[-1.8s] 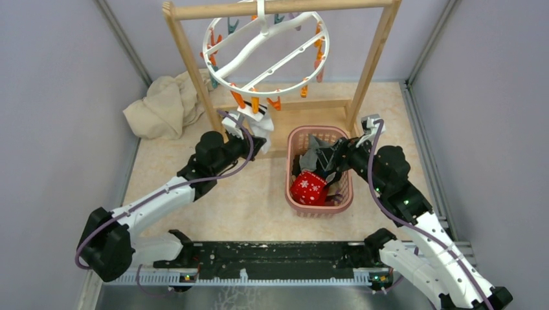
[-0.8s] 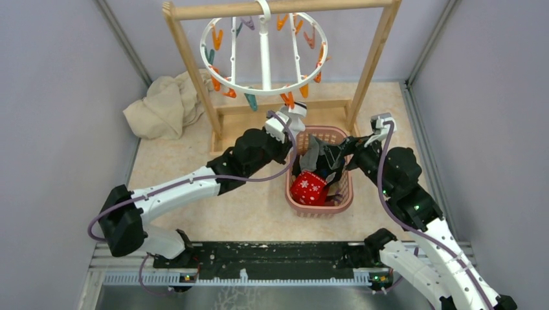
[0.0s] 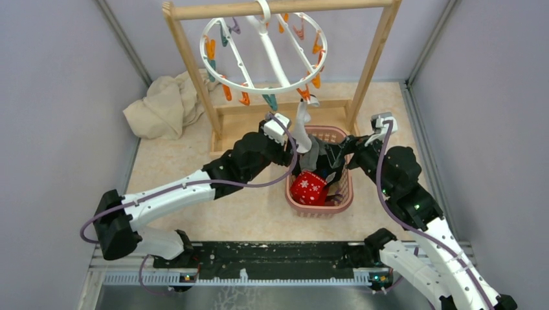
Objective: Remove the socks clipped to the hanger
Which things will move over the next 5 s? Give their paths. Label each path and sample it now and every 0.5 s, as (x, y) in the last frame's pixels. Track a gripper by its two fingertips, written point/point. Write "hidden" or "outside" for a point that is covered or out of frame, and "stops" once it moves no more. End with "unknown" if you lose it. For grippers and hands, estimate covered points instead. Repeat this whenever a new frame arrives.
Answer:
white sock with black stripes: (303, 126) (299, 129) (299, 127) (299, 125) (297, 128) (295, 131) stops
robot's left gripper: (282, 135)/(298, 144) (262, 138)/(280, 147) (251, 144)/(269, 151) (247, 145)/(266, 152) (248, 147)/(266, 154) (255, 150)/(275, 161) (260, 149)/(276, 165) (266, 150)/(276, 168) (278, 147)/(287, 165) (288, 147)/(291, 158) (290, 151)/(290, 151)
robot's right gripper: (324, 142)/(346, 137) (315, 137)/(335, 131) (292, 150)/(309, 142) (290, 143)/(309, 136) (294, 128)/(295, 128) (300, 122)/(301, 122) (295, 128)/(295, 128) (294, 134)/(294, 134) (293, 136)/(293, 136) stops

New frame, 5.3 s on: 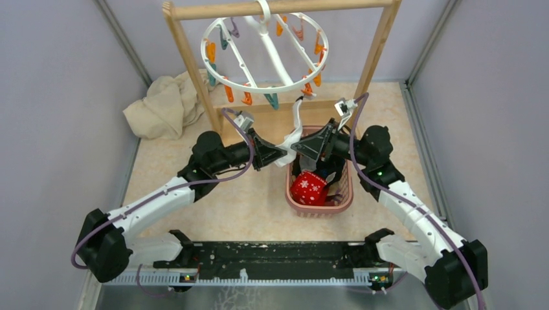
white sock with black stripes: (293, 135) (287, 134) (284, 128) (279, 131) (278, 132) (277, 132) (277, 133) (277, 132) (277, 133) (280, 135) (282, 136)
robot's left gripper: (286, 151)/(286, 151) (282, 147)/(282, 147) (278, 146)/(278, 146) (274, 149)/(274, 149) (275, 150)/(275, 150) (274, 150)/(274, 150) (274, 151)/(274, 151) (276, 148)/(276, 148) (280, 146)/(280, 146) (282, 149)/(282, 149) (287, 152)/(287, 152)
robot's right gripper: (292, 144)/(295, 140) (304, 138)/(312, 132) (312, 129)/(321, 124) (305, 118)/(313, 113) (306, 116)/(315, 110) (307, 129)/(324, 120) (308, 128)/(329, 118) (303, 110)/(322, 102) (293, 104)/(311, 95) (290, 107)/(308, 97) (285, 111)/(306, 100)

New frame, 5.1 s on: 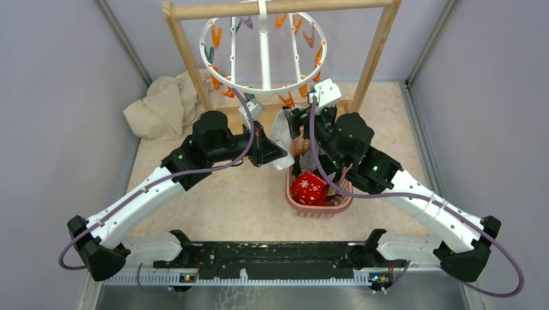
robot's right gripper: (285, 111)/(307, 100) (294, 114)/(316, 104) (293, 118)/(316, 107) (293, 118)/(316, 107) (290, 119)/(314, 107) (287, 112)/(311, 101) (286, 100)/(313, 88) (280, 93)/(306, 82) (280, 92)/(303, 82) (281, 89)/(299, 80) (279, 88)/(299, 78)

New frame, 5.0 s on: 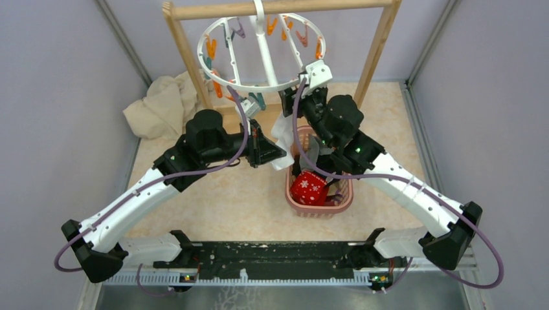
white sock with black stripes: (283, 137) (283, 138) (282, 138) (284, 145) (283, 171) (284, 169) (286, 164) (289, 159) (294, 155) (305, 152) (316, 150)
round white clip hanger: (262, 51) (262, 51) (263, 51) (262, 51) (262, 51) (262, 51) (262, 51) (262, 51) (261, 49) (257, 46) (253, 43)
robot's left gripper: (286, 152)/(286, 152) (286, 152)/(286, 152) (286, 152)/(286, 152) (286, 153)/(286, 153) (286, 153)/(286, 153) (286, 153)/(286, 153) (288, 152)/(288, 152) (290, 148)/(290, 148) (305, 140)/(305, 140) (316, 134)/(316, 134) (304, 144)/(314, 150)
robot's right gripper: (279, 88)/(299, 78) (277, 90)/(299, 78) (278, 89)/(298, 78) (284, 85)/(293, 80) (286, 83)/(292, 80) (286, 84)/(292, 81) (283, 88)/(299, 81) (282, 105)/(311, 92) (314, 112)/(346, 107) (330, 120)/(362, 118) (327, 128)/(358, 126)

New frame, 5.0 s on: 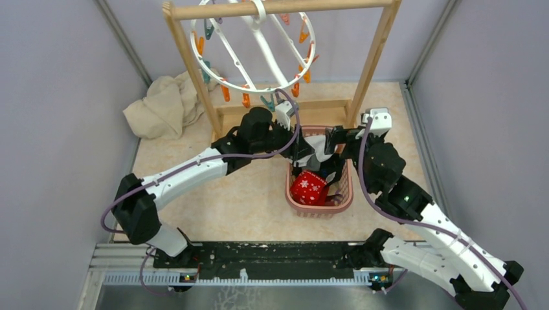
white sock with black stripes: (316, 150) (309, 151) (304, 159) (304, 168) (304, 169) (305, 170) stops
round white clip hanger: (253, 43) (256, 49) stops
black sock: (329, 167) (329, 167) (328, 169) (327, 178) (326, 180) (326, 180) hidden hidden (326, 179) stops
robot's left gripper: (304, 143)/(314, 149) (292, 143)/(303, 151) (280, 145)/(292, 154) (279, 146)/(291, 155) (277, 148)/(289, 157) (276, 149)/(288, 158) (273, 149)/(290, 160) (268, 150)/(285, 161) (268, 153)/(285, 163) (270, 195)/(284, 204) (274, 212)/(288, 221)
robot's right gripper: (327, 128)/(359, 125) (314, 135)/(342, 130) (305, 154)/(323, 149) (306, 175)/(324, 170) (307, 157)/(330, 151) (313, 170)/(323, 166) (302, 199)/(315, 194) (297, 186)/(314, 181) (309, 144)/(329, 142) (325, 117)/(339, 118) (318, 121)/(335, 115)

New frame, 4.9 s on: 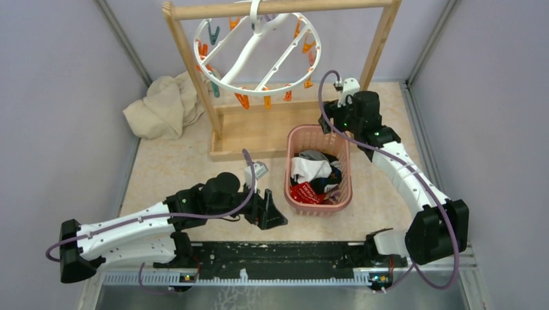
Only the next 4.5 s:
white sock with black stripes: (310, 170) (310, 170) (307, 169) (286, 166) (285, 160) stops
pink laundry basket: (318, 170) (318, 170) (315, 170) (293, 171) (286, 166) stops
red snowflake sock: (305, 193) (305, 193) (301, 192) (268, 186) (261, 172) (260, 164) stops
grey sock: (313, 158) (313, 158) (311, 159) (298, 161) stops
black sock: (326, 179) (326, 179) (322, 179) (296, 183) (292, 177) stops
robot's left gripper: (274, 211)/(287, 221) (275, 211)/(289, 221) (278, 212)/(293, 222) (264, 204)/(281, 213) (230, 178)/(252, 181) (214, 159)/(237, 157) (181, 149)/(205, 141) (169, 155)/(192, 146) (174, 153)/(198, 150) (177, 150)/(200, 148)
robot's right gripper: (319, 120)/(336, 115) (313, 134)/(326, 123) (315, 134)/(327, 123) (314, 140)/(318, 136) (325, 149)/(329, 148) (310, 150)/(334, 150) (345, 142)/(372, 145) (366, 157)/(392, 164) (362, 150)/(388, 156) (357, 153)/(383, 157)

